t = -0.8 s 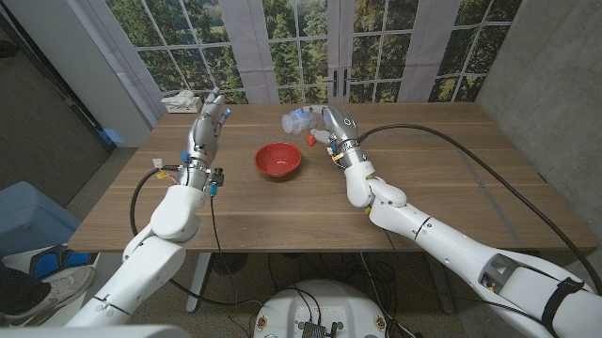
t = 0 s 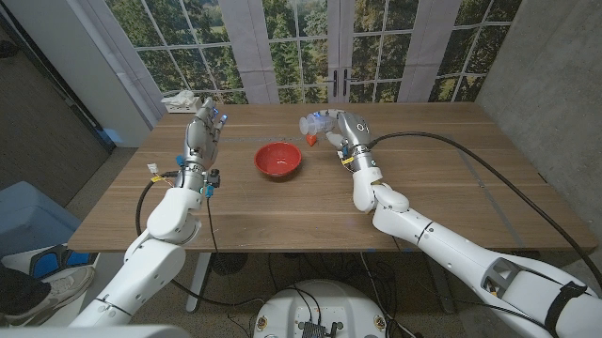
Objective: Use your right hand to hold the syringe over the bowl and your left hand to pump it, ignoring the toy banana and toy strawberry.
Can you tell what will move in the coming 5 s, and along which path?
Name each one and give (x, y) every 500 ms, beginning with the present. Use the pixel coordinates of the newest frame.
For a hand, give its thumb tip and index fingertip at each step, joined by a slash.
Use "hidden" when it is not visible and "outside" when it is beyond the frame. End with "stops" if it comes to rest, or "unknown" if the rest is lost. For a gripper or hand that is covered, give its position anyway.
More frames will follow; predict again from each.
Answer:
clear plastic syringe: (321, 122) (328, 126) (335, 131) (343, 135) (349, 140) (353, 143) (355, 144) (353, 144) stops
left hand: (225, 116)/(210, 97) (225, 119)/(210, 99) (226, 120)/(212, 101) (228, 121)/(214, 102) (230, 120)/(217, 101) (231, 119)/(218, 100) (232, 118)/(219, 99) (234, 116)/(220, 97) (234, 114)/(220, 94) stops
right hand: (327, 133)/(318, 114) (334, 137)/(323, 118) (342, 141)/(330, 122) (349, 145)/(340, 127) (352, 149)/(343, 131) (354, 151)/(348, 134) (354, 152)/(352, 135) (352, 151)/(354, 133) (347, 144)/(355, 124) (340, 132)/(353, 112) (342, 120)/(354, 107)

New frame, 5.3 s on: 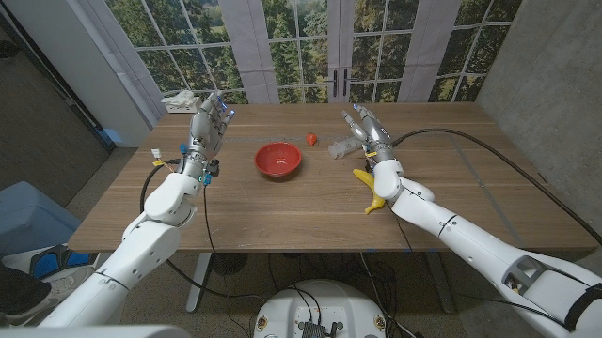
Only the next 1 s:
right hand: (343, 113)/(355, 105) (349, 104)/(356, 100) (361, 120)/(358, 101)

